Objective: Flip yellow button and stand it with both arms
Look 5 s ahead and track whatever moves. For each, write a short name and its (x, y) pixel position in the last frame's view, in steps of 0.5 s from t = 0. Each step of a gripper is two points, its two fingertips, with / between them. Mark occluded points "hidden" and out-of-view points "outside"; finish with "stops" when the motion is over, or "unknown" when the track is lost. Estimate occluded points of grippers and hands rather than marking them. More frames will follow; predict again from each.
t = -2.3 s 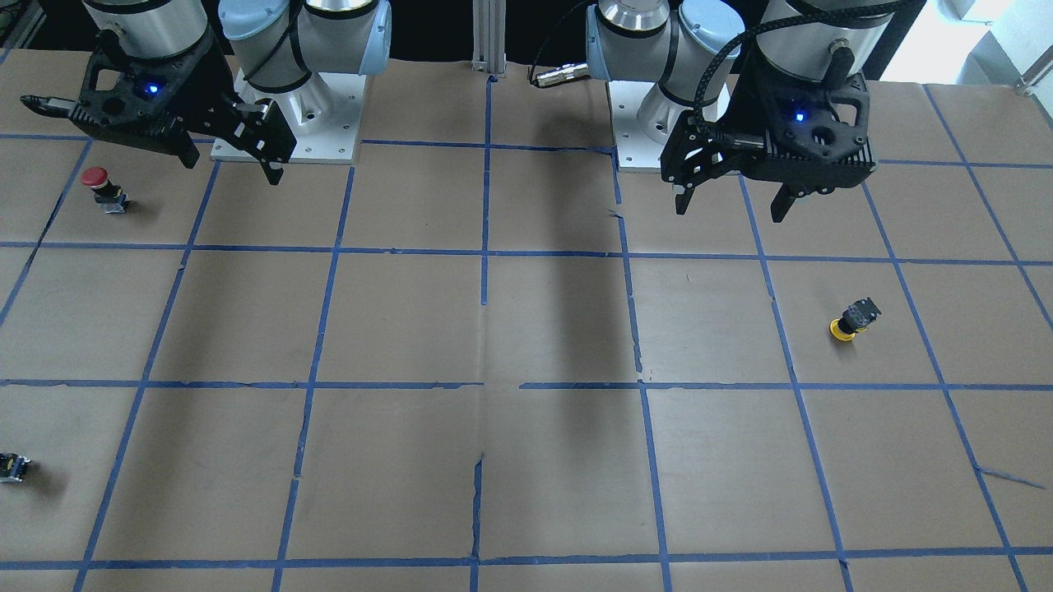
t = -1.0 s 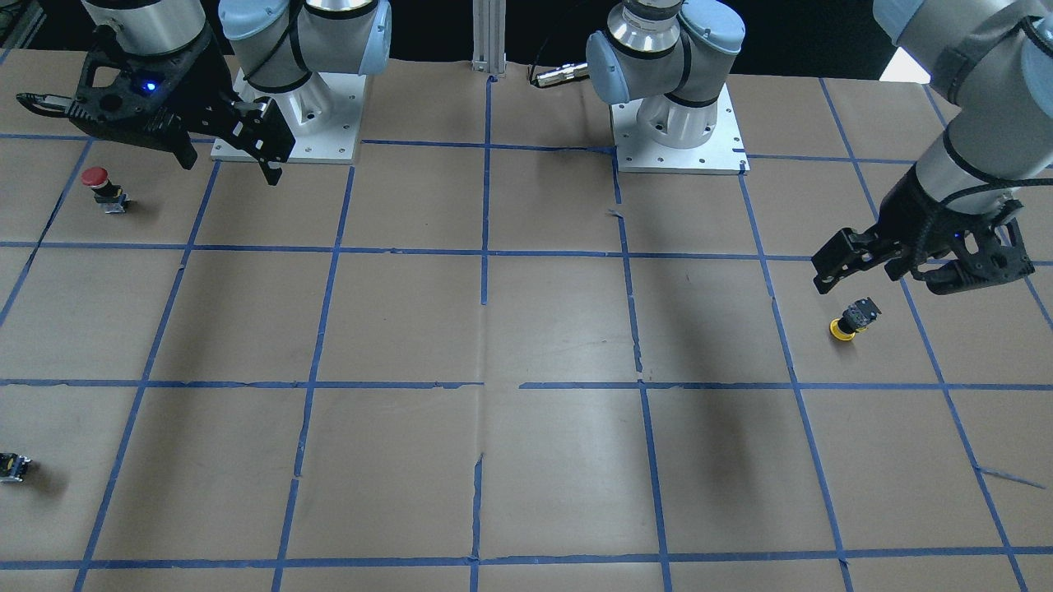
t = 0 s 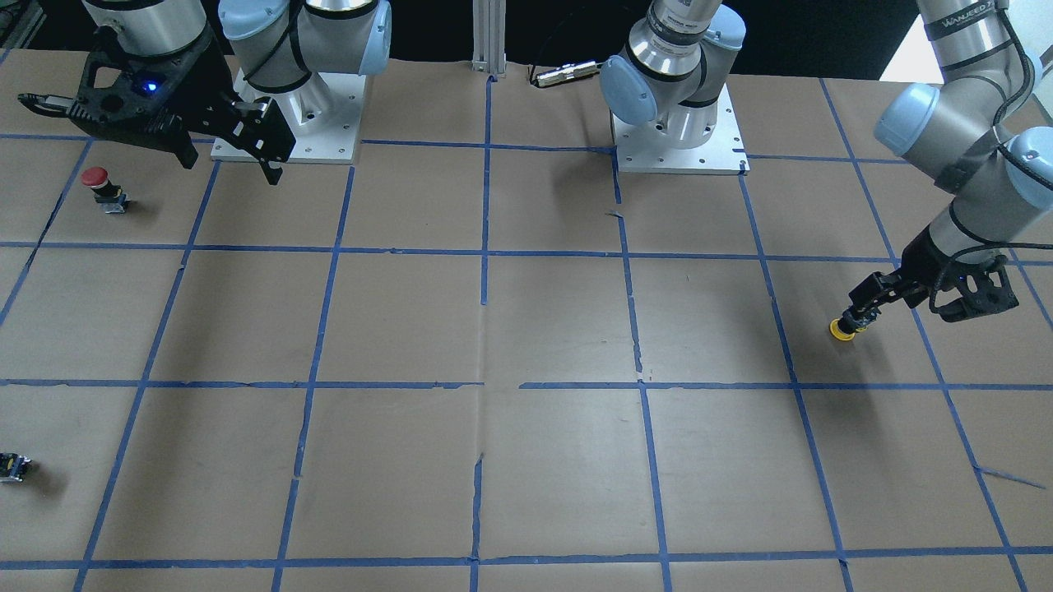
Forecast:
yellow push button: (854, 319) (854, 319) (854, 319) (854, 319) (853, 320) (848, 320) (743, 294) (639, 269) (564, 221) (510, 154) (486, 122)
robot's left gripper: (906, 302)/(856, 313) (891, 299)/(845, 309) (886, 302)/(844, 311) (885, 305)/(844, 314) (871, 310)/(852, 314) (871, 308)/(854, 311) (800, 300)/(783, 299) (665, 276)/(651, 265) (577, 222)/(569, 204) (526, 151)/(520, 127) (509, 123)/(507, 97)
robot's right gripper: (274, 178)/(197, 163) (276, 178)/(199, 164) (276, 181)/(200, 167) (276, 181)/(200, 167) (276, 181)/(200, 167) (276, 181)/(200, 167) (277, 177)/(201, 163) (280, 177)/(206, 161) (328, 191)/(283, 161) (318, 187)/(307, 153) (350, 159)/(347, 136)

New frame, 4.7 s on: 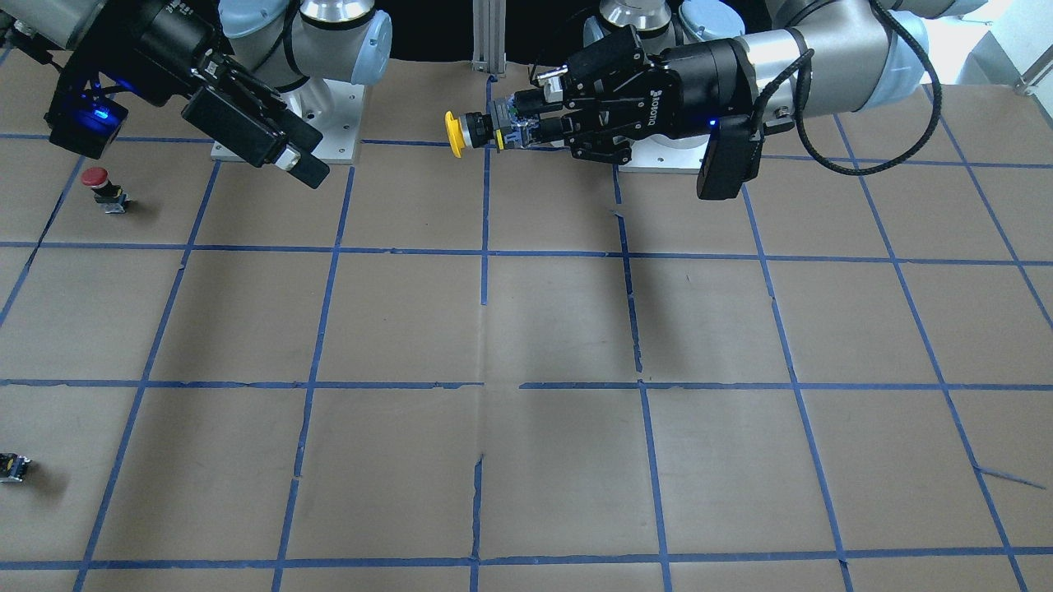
yellow push button: (490, 130) (483, 118) (477, 107) (477, 108) (477, 108) (478, 109) (460, 118) (435, 130) (352, 184) (254, 228) (154, 265)
robot's left gripper: (517, 135)/(514, 110) (506, 118)/(504, 92) (503, 114)/(502, 88) (502, 111)/(501, 85) (502, 116)/(501, 91) (502, 116)/(502, 90) (504, 119)/(504, 82) (518, 134)/(519, 66) (537, 182)/(520, 131) (588, 215)/(548, 184) (673, 223)/(612, 211)
robot's right gripper: (324, 176)/(320, 144) (382, 150)/(372, 130) (426, 138)/(409, 118) (439, 124)/(424, 107) (445, 128)/(432, 113) (451, 125)/(444, 117) (451, 124)/(444, 116) (411, 141)/(408, 132) (295, 207)/(294, 198) (235, 250)/(211, 246) (147, 282)/(114, 282)

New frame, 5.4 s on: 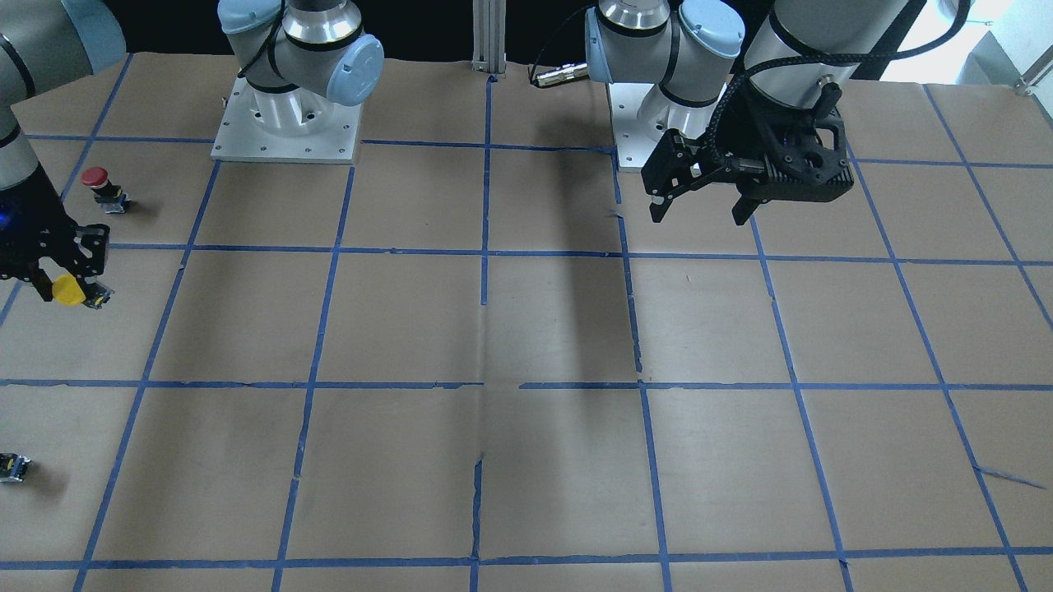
yellow push button: (81, 293) (57, 291) (41, 303) (38, 309) (44, 310) (51, 311) (56, 310) stops
robot's left gripper: (731, 220)/(657, 218) (761, 200)/(682, 199) (781, 203)/(703, 202) (791, 206)/(713, 206) (793, 207)/(715, 208) (794, 208)/(716, 209) (795, 207)/(716, 208) stops
robot's right gripper: (94, 293)/(58, 295) (67, 288)/(33, 294) (45, 301)/(13, 310) (58, 309)/(27, 319) (61, 309)/(30, 318) (56, 304)/(25, 314) (62, 305)/(32, 314) (73, 304)/(31, 318) (63, 291)/outside (43, 274)/outside (52, 259)/outside

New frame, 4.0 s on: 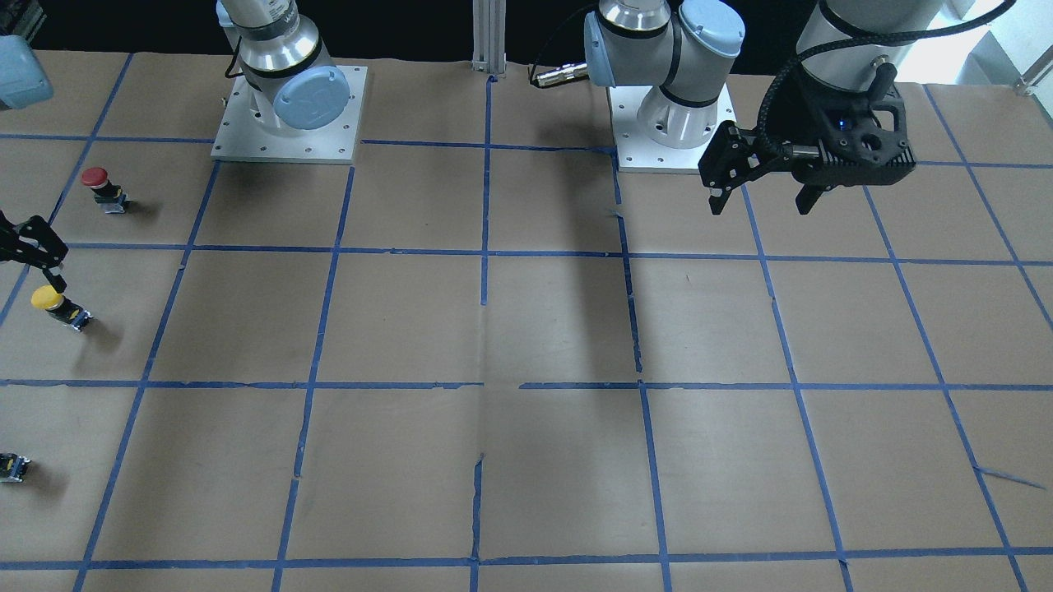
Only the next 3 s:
robot's right gripper: (64, 291)/outside (43, 275)/outside (52, 259)/outside (135, 237)/(63, 225) (269, 193)/(194, 175) (297, 188)/(224, 169) (287, 189)/(216, 168)

